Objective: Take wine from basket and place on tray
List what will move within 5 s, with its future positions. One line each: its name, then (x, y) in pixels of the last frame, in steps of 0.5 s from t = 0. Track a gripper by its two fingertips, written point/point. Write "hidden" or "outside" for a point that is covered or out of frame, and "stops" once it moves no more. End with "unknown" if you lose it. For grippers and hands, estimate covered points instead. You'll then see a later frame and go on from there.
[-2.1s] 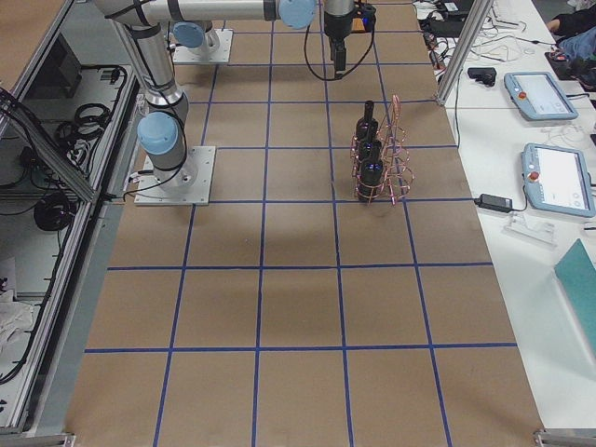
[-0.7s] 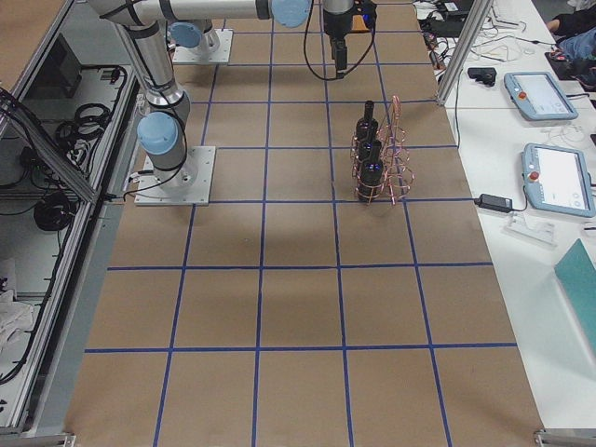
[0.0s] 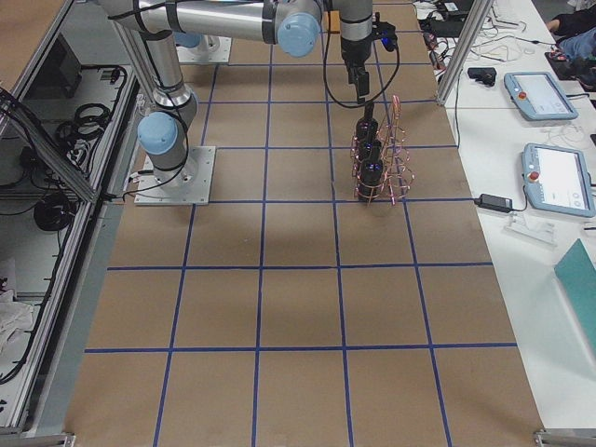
robot's right gripper: (353, 84)/(361, 103) (365, 104)/(375, 122) (367, 116)/(376, 135) (368, 119)/(376, 135) (370, 125)/(377, 140) (373, 127)/(379, 141) (377, 129)/(384, 142) (378, 129)/(383, 141) (377, 130)/(382, 141) (378, 135)/(378, 135) (377, 133)/(379, 136)

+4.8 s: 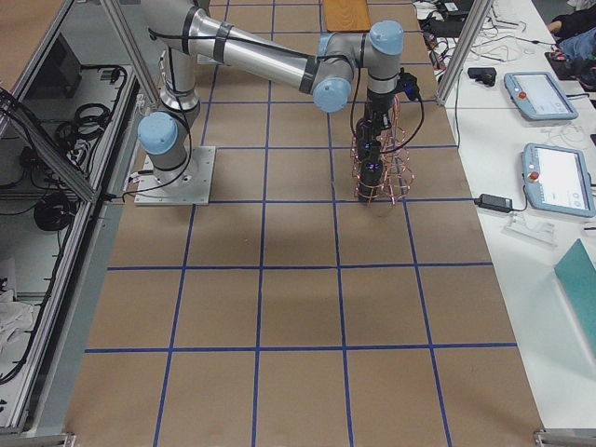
dark wine bottle: (370, 154) (370, 154) (370, 154) (370, 154) (370, 152) (371, 148) (357, 129) (342, 109) (332, 94) (322, 78) (313, 69)
robot's right gripper: (377, 135)/(377, 135) (376, 128)/(382, 140) (370, 125)/(379, 143) (368, 128)/(375, 142) (369, 132)/(372, 139) (369, 129)/(373, 136) (361, 108)/(364, 115) (338, 83)/(342, 90) (331, 66)/(334, 72) (322, 48)/(323, 54) (309, 40)/(309, 45)

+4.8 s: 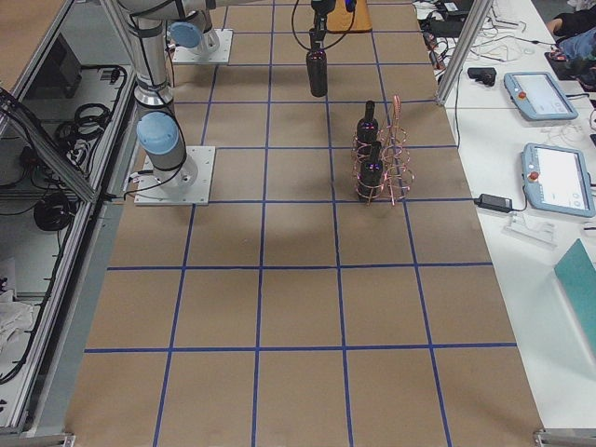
dark wine bottle: (317, 69) (309, 68) (302, 67) stops
robot's right gripper: (314, 42)/(315, 48) (303, 40)/(302, 45) (298, 43)/(297, 48) (299, 43)/(298, 51) (305, 30)/(302, 46) (321, 32)/(316, 48) (339, 54)/(340, 72) (344, 62)/(346, 80) (343, 65)/(347, 84) (335, 68)/(339, 86) (327, 67)/(330, 85)

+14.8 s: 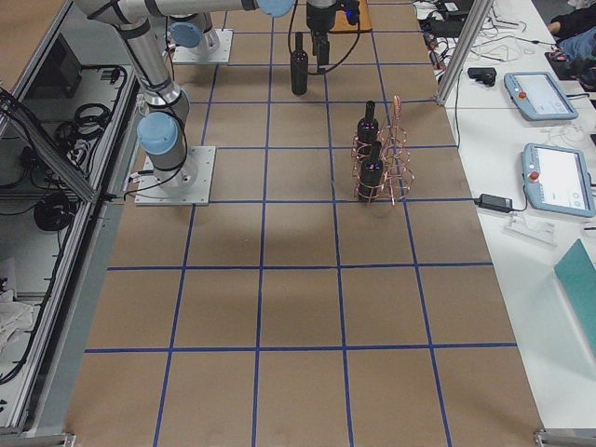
dark wine bottle: (299, 68) (299, 68) (299, 68) (299, 68) (299, 68) (299, 68) (300, 68) (315, 54) (330, 25) (340, 5) hidden
robot's left gripper: outside outside outside (303, 19)/(303, 31) (300, 31)/(300, 44) (300, 37)/(300, 47) (301, 41)/(301, 46) (315, 23)/(316, 27) outside outside outside

